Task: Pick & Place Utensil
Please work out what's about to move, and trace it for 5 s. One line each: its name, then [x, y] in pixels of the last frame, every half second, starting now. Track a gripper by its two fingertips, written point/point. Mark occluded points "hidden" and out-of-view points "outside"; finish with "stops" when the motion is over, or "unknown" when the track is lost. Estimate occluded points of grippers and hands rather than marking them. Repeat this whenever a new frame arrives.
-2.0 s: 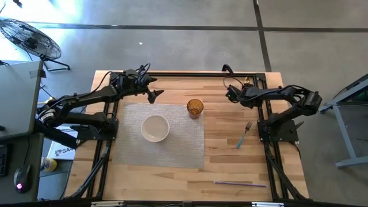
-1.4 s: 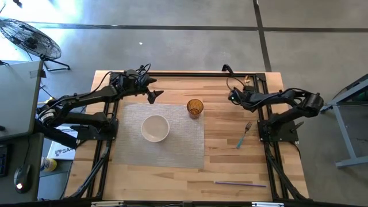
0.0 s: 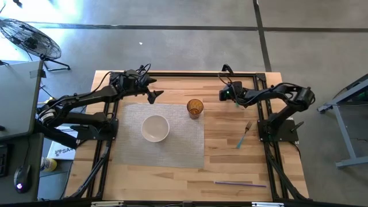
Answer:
gold spoon with green handle: [235, 94] [233, 94] [232, 93] [219, 90] [194, 95] [166, 121] [161, 129] stops
robot's left gripper: [157, 80]/[164, 91] [157, 80]/[164, 90] [157, 80]/[164, 91] [157, 83]/[161, 96] [147, 85]/[152, 98] [138, 85]/[143, 98] stops
robot's right gripper: [229, 94]/[232, 93] [229, 94]/[230, 94] [231, 93]/[231, 93] [221, 85]/[221, 85] [190, 95]/[190, 95] [162, 119]/[162, 119] [157, 128]/[157, 128] [155, 129]/[155, 129] [153, 129]/[153, 129] [154, 129]/[154, 127] [155, 126]/[156, 123]

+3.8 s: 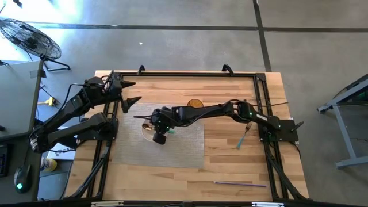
fork with blue handle: [244, 135] [244, 135] [244, 135] [244, 135] [244, 135] hidden [244, 135] [239, 134] [233, 134] [230, 133] [230, 133]
robot's right gripper: [153, 129]/[153, 129] [153, 128]/[153, 128] [153, 128]/[154, 125] [177, 125]/[178, 122] [205, 126]/[207, 124] [235, 131]/[238, 130] [241, 134]/[247, 134] [240, 135]/[245, 135] [234, 132]/[236, 131] [229, 130]/[230, 129] [226, 132]/[229, 130]

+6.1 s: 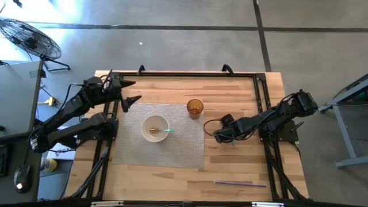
fork with blue handle: [228, 133] [211, 132] [194, 131] [168, 132] [163, 132] stops
robot's right gripper: [225, 129]/[225, 129] [217, 126]/[217, 126] [190, 129]/[190, 129] [161, 131]/[161, 131] [157, 130]/[157, 130] [155, 132]/[156, 131] [156, 131]/[157, 128] [201, 154]/[202, 149] [221, 182]/[222, 174] [231, 188]/[233, 180] [230, 185]/[231, 180]

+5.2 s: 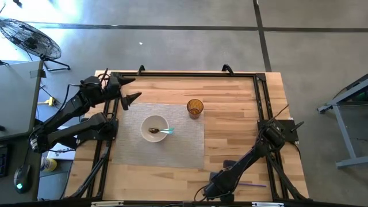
purple straw: [240, 184] [240, 183] hidden [208, 129] [200, 114] [193, 99] [193, 99] [193, 100] [193, 94] stops
robot's left gripper: [136, 79]/[142, 92] [136, 80]/[142, 93] [136, 81]/[142, 93] [136, 81]/[142, 94] [136, 81]/[142, 94] [136, 81]/[142, 94] [137, 82]/[142, 94] [137, 82]/[142, 94] [135, 84]/[139, 95] [133, 88]/[137, 99] [139, 92]/[143, 102]
robot's right gripper: [229, 183]/[229, 179] [228, 179]/[228, 178] [223, 170]/[223, 170] [203, 134]/[204, 134] [192, 102]/[192, 101] [190, 93]/[190, 93] [192, 93]/[192, 93] [192, 94]/[195, 90] [210, 95]/[213, 91] [209, 122]/[209, 119] [222, 122]/[222, 121]

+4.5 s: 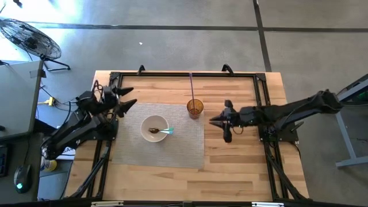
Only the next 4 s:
robot's left gripper: [133, 88]/[137, 99] [139, 92]/[143, 102] [140, 96]/[145, 108] [139, 94]/[146, 106] [142, 99]/[147, 111] stops
robot's right gripper: [209, 122]/[209, 119] [222, 122]/[222, 121] [229, 124]/[229, 124] [231, 122]/[231, 122] [231, 119]/[231, 118] stops

